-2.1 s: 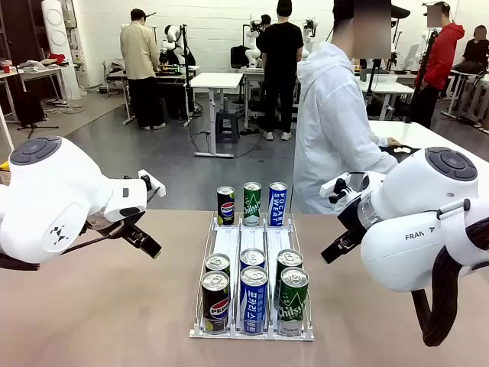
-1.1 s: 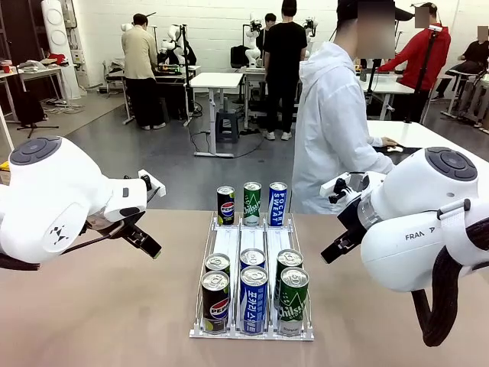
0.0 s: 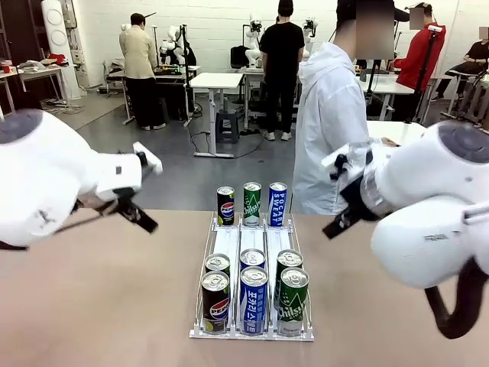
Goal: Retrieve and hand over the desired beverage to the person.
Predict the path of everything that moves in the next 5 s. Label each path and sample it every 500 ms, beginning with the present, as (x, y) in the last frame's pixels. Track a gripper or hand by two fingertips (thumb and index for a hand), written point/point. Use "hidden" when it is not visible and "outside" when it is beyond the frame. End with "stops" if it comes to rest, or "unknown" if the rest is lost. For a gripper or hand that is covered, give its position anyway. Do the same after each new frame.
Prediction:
black serving tray: hidden (415, 162) (414, 161) (410, 155) (403, 155) (387, 157) (351, 153) (306, 149) (259, 149) (252, 147) (257, 146)
hand on the left: outside (438, 177)/(433, 183) (437, 175)/(432, 181) (432, 166)/(428, 172) (413, 163)/(417, 169) (369, 158)/(374, 165) (311, 145)/(312, 152) (264, 134)/(261, 141) (220, 132)/(218, 140) (207, 131)/(205, 140) (206, 130)/(204, 140)
hand on the right: (388, 144)/(399, 145) outside outside (382, 139)/(390, 137) (381, 140)/(390, 139) (395, 144)/(405, 143) (384, 148)/(393, 148) (352, 151)/(359, 155) (310, 148)/(315, 154) (306, 144)/(311, 150) (317, 141)/(320, 148)
robot's left gripper: (155, 234)/(130, 215) (128, 129)/(95, 103) (128, 120)/(95, 93) (114, 116)/(93, 111) (2, 81)/(7, 105) (18, 96)/(7, 113) stops
robot's right gripper: (352, 217)/(325, 236) (407, 120)/(364, 153) (418, 107)/(372, 143) (432, 119)/(405, 131) outside outside outside stops

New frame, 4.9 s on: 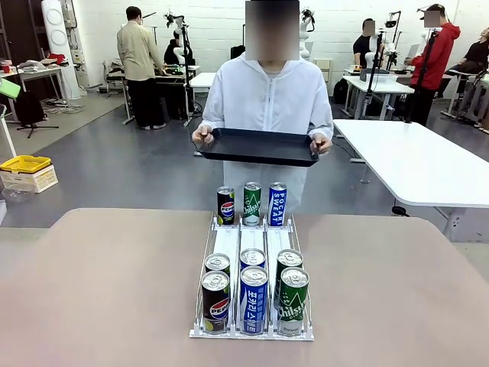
black serving tray: (258, 147) (250, 145) (245, 150) (246, 150) (253, 151) (256, 152) (258, 154) stops
black Pepsi can: (225, 206) (225, 206) (225, 206) (225, 206) (225, 206) (225, 206) (225, 206) (226, 199) (226, 188) (228, 156) (229, 139)
hand on the left: (209, 131)/(207, 140) (194, 129)/(193, 138) (186, 135)/(186, 144) (188, 135)/(188, 144) (200, 135)/(199, 143) (211, 143)/(204, 151) (229, 170)/(211, 175) (238, 181)/(215, 183) (238, 172)/(216, 173) (239, 140)/(217, 140) (240, 120)/(217, 119)
hand on the right: (318, 141)/(321, 148) (313, 138)/(315, 146) (307, 140)/(308, 148) (306, 140)/(306, 148) (309, 144)/(308, 154) (309, 146)/(309, 155) stops

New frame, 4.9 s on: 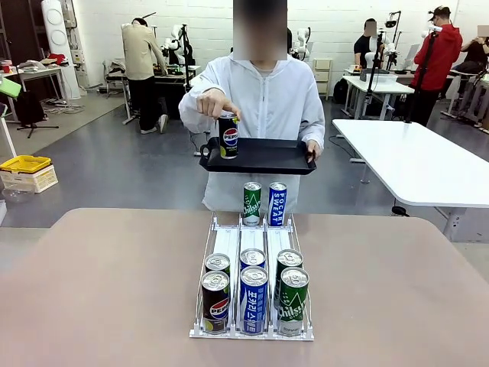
black Pepsi can: (228, 136) (229, 148) (229, 174) (228, 200) (227, 205) stops
hand on the left: (240, 117)/(217, 117) (241, 131)/(218, 129) (240, 158)/(218, 157) (239, 184)/(218, 184) (229, 180)/(213, 182) (205, 157)/(202, 164) (195, 148)/(197, 158) (194, 148)/(197, 157) (199, 145)/(201, 153) (203, 142)/(204, 151) outside
robot's left gripper: (17, 95)/(4, 113) (17, 95)/(4, 113) (17, 95)/(4, 113) (17, 95)/(4, 113) (17, 95)/(4, 113) (17, 95)/(4, 113) (119, 166)/(97, 167) (183, 218)/(146, 218) (186, 218)/(144, 216) (186, 218)/(145, 217) (202, 244)/(159, 234)

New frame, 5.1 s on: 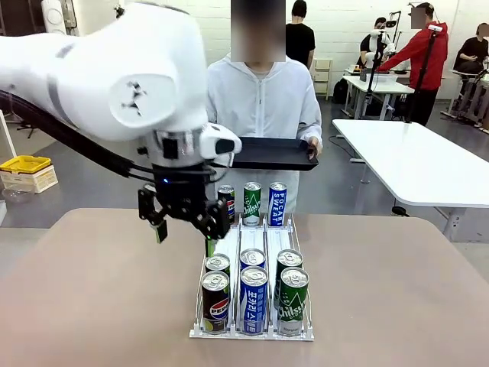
robot's left gripper: (209, 253)/(165, 240) (230, 270)/(185, 264) (234, 276)/(189, 271) (233, 278)/(188, 274) (233, 278)/(189, 274) (230, 279)/(185, 274) (231, 281)/(186, 277) (231, 284)/(186, 282) (232, 286)/(187, 284) (233, 290)/(189, 288) (220, 291)/(209, 290)

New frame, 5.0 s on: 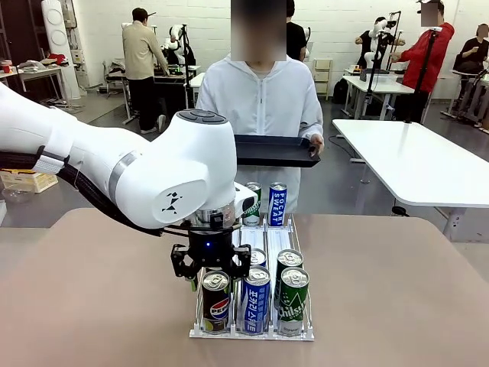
black serving tray: (261, 151) (261, 151) (261, 149) (262, 147) (265, 145) (262, 151) (254, 171) (252, 190) stops
black Pepsi can: (215, 302) (215, 302) (214, 294) (210, 239) (206, 184) stops
black Pepsi can: (218, 282) (218, 282) (218, 282) (216, 292) (215, 302) stops
hand on the left: outside outside outside outside outside outside (184, 151)/(185, 165) (175, 168)/(177, 183) stops
hand on the right: (315, 142)/(313, 152) (315, 141)/(313, 151) (315, 140)/(313, 150) (316, 138)/(315, 148) (319, 136)/(317, 147) (321, 136)/(320, 151) (321, 148)/(322, 168) (320, 164)/(324, 185) (320, 166)/(325, 188) stops
robot's left gripper: (220, 291)/(209, 290) (221, 289)/(212, 289) (230, 287)/(203, 286) (231, 229)/(199, 226) (223, 168)/(191, 168) stops

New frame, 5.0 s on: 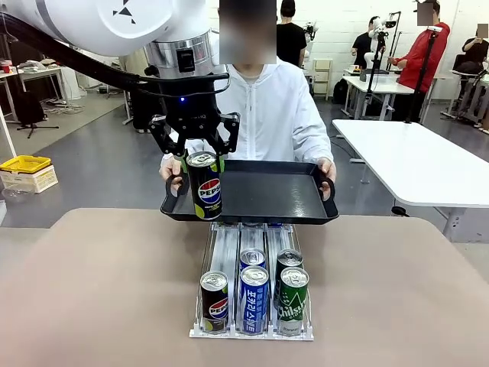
black serving tray: (250, 192) (248, 191) (247, 192) (247, 192) (249, 190) (249, 192) (249, 191) (250, 185) (251, 176) (256, 150) (257, 143)
black Pepsi can: (205, 186) (195, 165) (199, 162) (215, 167) (212, 167) (212, 174) (213, 175) (214, 169) (217, 159) (222, 136) (228, 131)
hand on the left: (176, 171)/(176, 182) (174, 172)/(175, 182) (173, 173)/(173, 183) (173, 173)/(173, 183) (175, 171)/(176, 180) (176, 171)/(177, 182) (176, 170)/(178, 180) (179, 165)/(179, 175) (183, 155)/(183, 164) outside outside
hand on the right: (322, 167)/(324, 186) (321, 167)/(323, 185) (319, 167)/(321, 186) (319, 167)/(321, 185) (322, 167)/(323, 184) (322, 168)/(323, 186) (322, 168)/(323, 185) (323, 165)/(323, 181) (324, 159)/(322, 173) (316, 142)/(314, 152) (312, 136)/(309, 146)
robot's left gripper: (220, 170)/(190, 170) (203, 150)/(178, 149) (212, 151)/(189, 151) (226, 156)/(204, 155) (223, 155)/(201, 155) (224, 163)/(201, 163) (227, 163)/(200, 162) (233, 159)/(196, 157) (235, 149)/(196, 146) (222, 175)/(178, 167) (214, 184)/(169, 175)

